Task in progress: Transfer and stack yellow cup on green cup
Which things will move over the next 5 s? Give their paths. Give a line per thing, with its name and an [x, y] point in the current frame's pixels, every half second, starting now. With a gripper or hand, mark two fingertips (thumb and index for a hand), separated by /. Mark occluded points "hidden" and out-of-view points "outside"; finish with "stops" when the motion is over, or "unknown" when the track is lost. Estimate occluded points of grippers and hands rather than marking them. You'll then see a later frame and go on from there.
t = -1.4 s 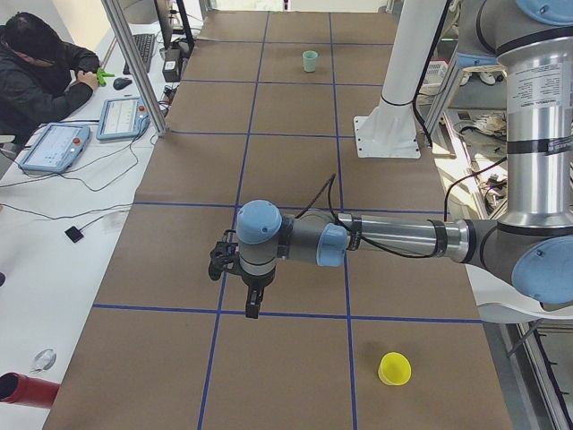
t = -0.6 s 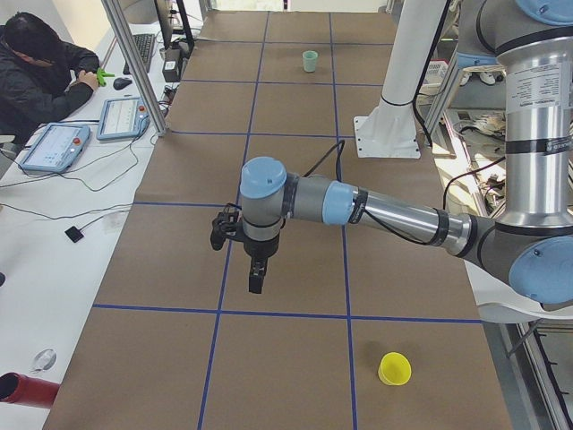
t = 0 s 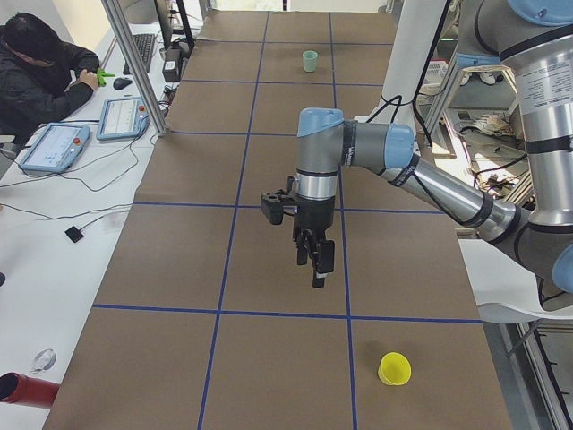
yellow cup: [394, 369] [394, 369] [394, 369] [394, 369] [394, 369] [394, 369] [394, 369] [394, 371] [394, 375] [397, 379] [371, 367]
hand on the left: [81, 75]/[85, 79] [79, 76]/[79, 81] [77, 76]/[72, 83] [75, 77]/[66, 85] [82, 75]/[80, 81] [84, 74]/[84, 80] [85, 74]/[84, 80] outside outside outside outside
robot's left gripper: [316, 287]/[302, 266] [344, 285]/[318, 276] [379, 300]/[348, 303] [390, 321]/[359, 328] [393, 322]/[364, 331] [399, 337]/[370, 347] [402, 355]/[373, 365] [405, 367]/[375, 378] [409, 377]/[379, 388] [408, 383]/[385, 391] [422, 394]/[397, 403]

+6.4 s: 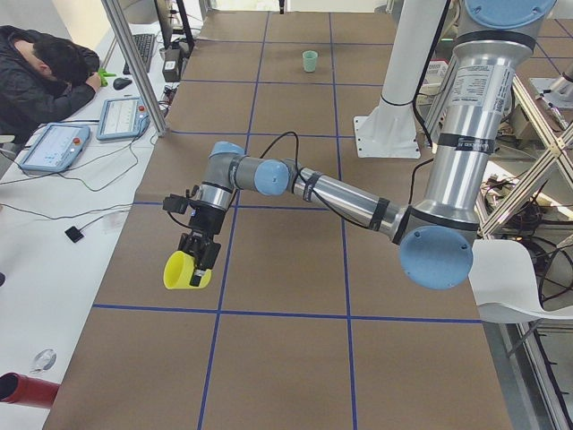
yellow cup: [186, 271] [195, 218] [204, 165] [229, 135] [250, 121] [266, 113] [280, 106] [283, 104] stops
robot's left gripper: [197, 290]/[185, 283] [177, 231]/[173, 216] [196, 179]/[201, 165] [224, 143]/[232, 131] [250, 128]/[261, 116] [266, 125]/[277, 114] [278, 112]/[289, 101] [282, 112]/[293, 102] [285, 111]/[296, 101] stops
robot's right gripper: [281, 15]/[281, 9] [281, 20]/[280, 14] [271, 27]/[269, 21] [267, 40]/[264, 35] [269, 64]/[266, 59] [271, 82]/[270, 77] [279, 95]/[279, 92] [280, 97]/[280, 94] [281, 100]/[281, 97] [284, 103]/[284, 100] [286, 104]/[286, 101]

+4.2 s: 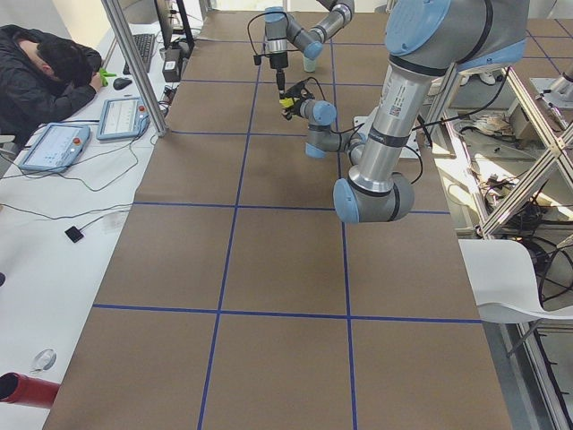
yellow cup: [287, 102] [287, 102] [286, 101] [287, 101] [287, 101] [287, 101] [279, 95] [270, 88] [261, 81] [268, 66] [279, 50]
robot's left gripper: [285, 109]/[296, 99] [284, 108]/[296, 99] [284, 108]/[296, 99] [284, 108]/[296, 100] [284, 108]/[296, 100] [284, 108]/[296, 100] [283, 108]/[297, 98] [282, 107]/[298, 95] [278, 110]/[294, 98] [267, 118]/[282, 107] [250, 132]/[265, 121]
robot's right gripper: [282, 102]/[282, 98] [285, 104]/[285, 100] [288, 104]/[287, 102] [289, 104]/[289, 102] [289, 103]/[289, 102] [289, 102]/[289, 102] [289, 101]/[289, 101] [283, 97]/[283, 97] [263, 81]/[264, 81] [255, 62]/[255, 62] [275, 45]/[275, 45]

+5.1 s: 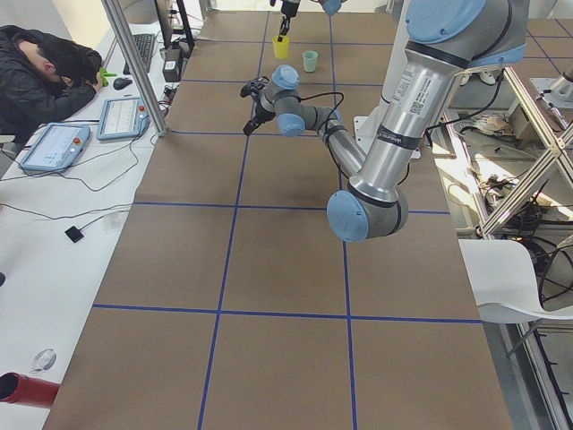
yellow cup: [281, 47] [293, 45] [305, 43] [307, 45] [308, 47] [309, 50] [310, 57] stops
robot's left gripper: [247, 135]/[262, 124] [240, 146]/[255, 134] [240, 149]/[255, 137] [240, 150]/[255, 138] [238, 150]/[253, 138] [238, 151]/[252, 139] [227, 159]/[243, 146] [181, 211]/[205, 199] [170, 312]/[199, 288] [185, 346]/[206, 315] [207, 353]/[226, 322]
robot's right gripper: [280, 43]/[280, 42] [298, 35]/[298, 34] [303, 39]/[302, 38] [304, 42]/[304, 41] [305, 43]/[305, 42] [306, 44]/[306, 43] [307, 49]/[303, 41] [295, 49]/[291, 40] [275, 28]/[274, 21] [276, 14]/[274, 7] [283, 12]/[281, 5]

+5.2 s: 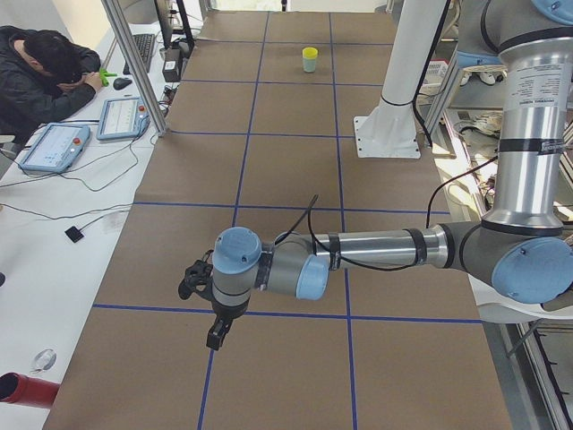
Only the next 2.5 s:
hand on the left: [76, 78]/[59, 85] [76, 79]/[60, 86] [79, 78]/[70, 84] [82, 75]/[80, 81] stops
robot's left gripper: [221, 342]/[237, 310] [267, 319]/[276, 286] [273, 318]/[281, 285] [271, 319]/[279, 286] stops

